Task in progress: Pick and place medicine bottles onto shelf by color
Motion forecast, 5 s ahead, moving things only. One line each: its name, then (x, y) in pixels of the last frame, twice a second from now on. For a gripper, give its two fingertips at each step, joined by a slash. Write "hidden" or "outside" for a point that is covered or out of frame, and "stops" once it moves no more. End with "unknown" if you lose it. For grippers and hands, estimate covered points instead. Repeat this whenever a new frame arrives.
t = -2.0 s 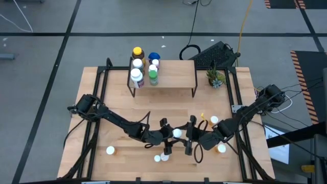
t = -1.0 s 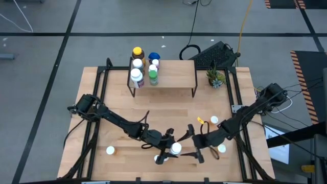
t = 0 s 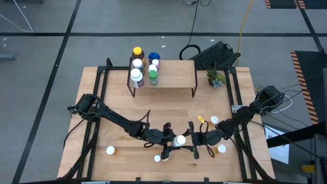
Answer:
white bottle with blue label: (179, 141) (183, 128) (178, 135) (176, 137) (177, 134) (178, 132) (178, 133) (177, 134) (177, 128) (176, 97) (175, 69)
robot's left gripper: (180, 140)/(180, 148) (176, 128)/(179, 138) (177, 128)/(179, 139) (176, 131)/(178, 142) (177, 129)/(179, 140) (178, 129)/(180, 141) (176, 127)/(178, 138) (178, 126)/(180, 137) (178, 129)/(179, 136) (175, 109)/(177, 117) (176, 58)/(178, 66)
robot's right gripper: (177, 146)/(177, 138) (181, 132)/(183, 125) (177, 140)/(178, 133) (176, 140)/(177, 133) (178, 137)/(179, 130) (177, 135)/(179, 129) (177, 135)/(179, 129) (175, 137)/(177, 130) (175, 136)/(177, 130) (182, 125)/(187, 115) (190, 107)/(196, 99)

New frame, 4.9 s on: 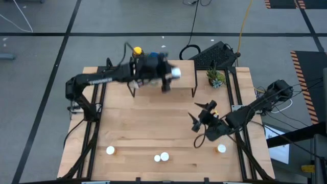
white bottle with blue label: (175, 73) (174, 54) (171, 60) (169, 59) (167, 60) (165, 63) (166, 63) (166, 62) (167, 59) stops
wooden shelf with black legs: (162, 76) (162, 76) (162, 76) (162, 76) (160, 77) (157, 79) (157, 79) (157, 77) (159, 76) stops
large white bottle with purple label: (137, 78) (137, 78) (137, 78) (137, 78) (135, 78) (130, 79) (130, 78) (131, 78) stops
bottle with green cap: (153, 78) (153, 78) (153, 78) (153, 78) (151, 78) (146, 80) (147, 80) (148, 79) stops
robot's left gripper: (177, 68)/(179, 76) (175, 48)/(177, 55) (172, 55)/(173, 61) (170, 52)/(172, 59) (169, 52)/(171, 59) (161, 49)/(163, 58) (153, 59)/(156, 68) (154, 65)/(157, 76) (154, 67)/(157, 78) (152, 72)/(155, 82) (148, 91)/(151, 100)
robot's right gripper: (188, 111)/(195, 103) (191, 99)/(198, 92) (191, 95)/(198, 88) (190, 91)/(197, 84) (190, 91)/(196, 85) (185, 99)/(190, 91) (184, 99)/(188, 91) (188, 90)/(194, 82) (190, 84)/(196, 77) (186, 85)/(193, 75) (183, 112)/(184, 100)

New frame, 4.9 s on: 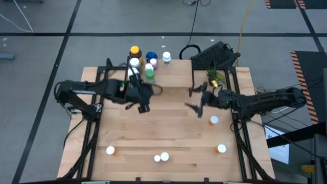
small white bottle with red label: (157, 158) (157, 158) (157, 158) (157, 158) (157, 158) (156, 144) (154, 140) (154, 139) (154, 140) (153, 156) (157, 152)
robot's left gripper: (148, 85)/(151, 95) (147, 115)/(150, 123) (144, 144)/(146, 153) (141, 141)/(142, 149) (142, 142)/(143, 150) (145, 139)/(146, 147) (149, 135)/(150, 144) (153, 134)/(154, 143) (153, 139)/(154, 144) (157, 154)/(155, 160) (164, 148)/(162, 155)
robot's right gripper: (184, 102)/(187, 90) (179, 141)/(176, 128) (164, 167)/(160, 154) (158, 164)/(155, 152) (157, 160)/(155, 155) (154, 147)/(155, 141) (153, 140)/(154, 134) (150, 139)/(152, 134) (150, 142)/(152, 135) (167, 154)/(165, 143) (169, 160)/(164, 150)

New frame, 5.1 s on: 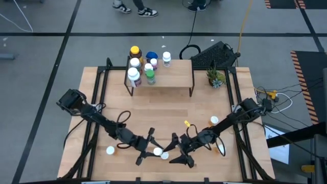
small white bottle with red label: (158, 151) (159, 150) (161, 145) (158, 149) (158, 148) (158, 145) (158, 143) (156, 142) (154, 142) (155, 140) (157, 136)
robot's left gripper: (165, 148)/(162, 155) (165, 148)/(163, 155) (167, 141)/(165, 148) (165, 147)/(162, 154) (166, 144)/(163, 153) (169, 134)/(166, 149) (169, 133)/(167, 146) (168, 138)/(166, 146) (168, 139)/(166, 146) (169, 135)/(167, 146) (165, 129)/(165, 141)
robot's right gripper: (168, 160)/(162, 149) (163, 151)/(160, 140) (163, 154)/(159, 143) (164, 155)/(160, 147) (163, 153)/(161, 148) (165, 147)/(164, 142) (164, 145)/(163, 140) (161, 144)/(159, 139) (161, 145)/(157, 138) (160, 142)/(158, 136) (164, 136)/(163, 131)

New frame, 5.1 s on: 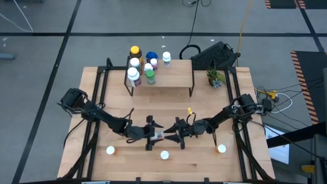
small white bottle with red label: (157, 135) (155, 133) (155, 133) (155, 133) (156, 132) (155, 129) (160, 127) (168, 127) (173, 130) (175, 129) (176, 122)
robot's left gripper: (164, 128)/(164, 140) (159, 130)/(159, 139) (153, 124)/(156, 131) (152, 123)/(157, 127) (153, 130)/(158, 132) (153, 130)/(156, 131) (163, 121)/(164, 124) (170, 123)/(170, 129) (175, 128)/(175, 134) (176, 128)/(175, 135) (172, 120)/(173, 129)
robot's right gripper: (164, 137)/(163, 132) (165, 134)/(165, 129) (163, 133)/(165, 127) (166, 128)/(169, 121) (171, 129)/(174, 122) (171, 130)/(174, 123) (172, 135)/(173, 127) (172, 142)/(170, 129) (171, 137)/(171, 128) (171, 134)/(171, 129) (174, 125)/(176, 120)

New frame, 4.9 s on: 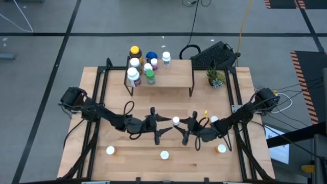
small white bottle with red label: (176, 122) (175, 122) (175, 123) (174, 123) (174, 122) (174, 122) (173, 112) (173, 95) (167, 71) (166, 68) (166, 68)
robot's left gripper: (172, 119)/(173, 127) (174, 116)/(176, 129) (174, 117)/(175, 127) (173, 116)/(175, 126) (175, 117)/(177, 127) (173, 115)/(175, 125) (174, 117)/(175, 122) (173, 99)/(173, 104) (167, 65)/(167, 70) stops
robot's right gripper: (174, 125)/(176, 120) (173, 126)/(175, 121) (172, 127)/(174, 121) (172, 127)/(174, 122) (172, 127)/(174, 122) (172, 126)/(174, 121) (173, 126)/(174, 121) (176, 125)/(180, 115) (179, 116)/(184, 108) (177, 108)/(182, 100) (178, 104)/(183, 96)

